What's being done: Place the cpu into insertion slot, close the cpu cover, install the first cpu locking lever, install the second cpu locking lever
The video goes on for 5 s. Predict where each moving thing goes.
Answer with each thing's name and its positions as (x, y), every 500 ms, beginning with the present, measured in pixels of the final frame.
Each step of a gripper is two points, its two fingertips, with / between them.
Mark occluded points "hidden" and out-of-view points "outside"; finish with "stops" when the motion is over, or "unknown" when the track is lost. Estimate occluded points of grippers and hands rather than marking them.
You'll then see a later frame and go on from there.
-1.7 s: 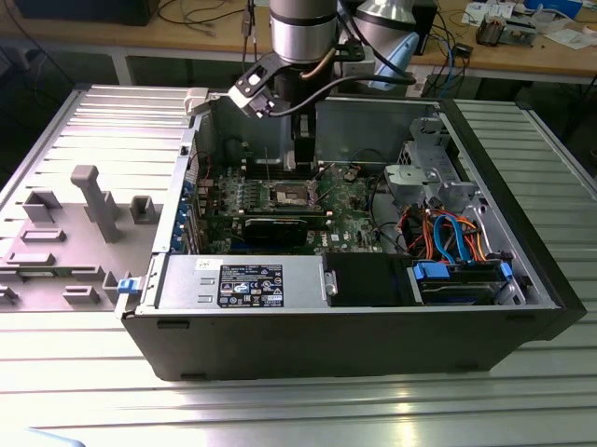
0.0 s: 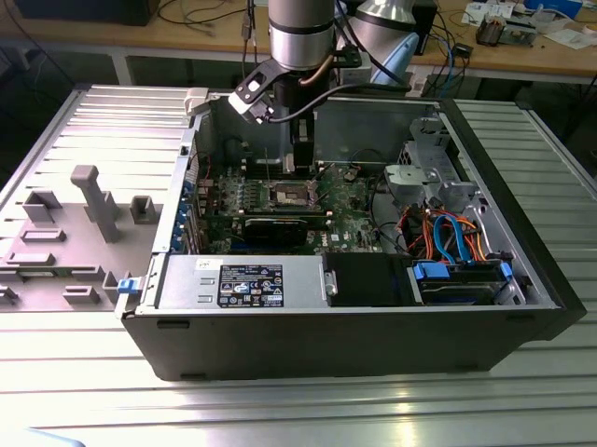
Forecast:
square silver CPU chip: (300, 164) (300, 164) (298, 166) (297, 168) (296, 168) (296, 169) (295, 170) (295, 171) (295, 172) stops
gripper: (300, 180)/(299, 161) (300, 181)/(299, 162) (299, 183)/(298, 164) (297, 184)/(296, 165) (296, 185)/(296, 166) (296, 185)/(295, 167) (296, 188)/(295, 170) stops

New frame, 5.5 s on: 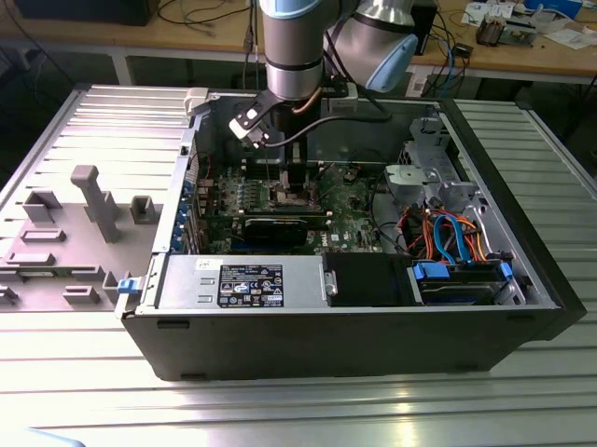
square silver CPU chip: (294, 180) (294, 183) (293, 185) (292, 188) stops
gripper: (295, 196)/(294, 178) (294, 199)/(293, 181) (294, 201)/(292, 183) (293, 206)/(291, 188) stops

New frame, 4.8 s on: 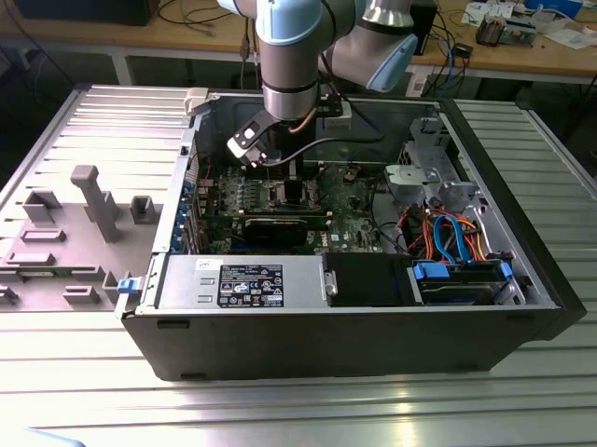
gripper: (292, 210)/(291, 192) (292, 210)/(291, 192) (293, 210)/(292, 192) (293, 211)/(291, 190) (293, 210)/(292, 189) (293, 207)/(292, 186) (294, 204)/(292, 183) (293, 201)/(293, 186) (293, 197)/(293, 192) stops

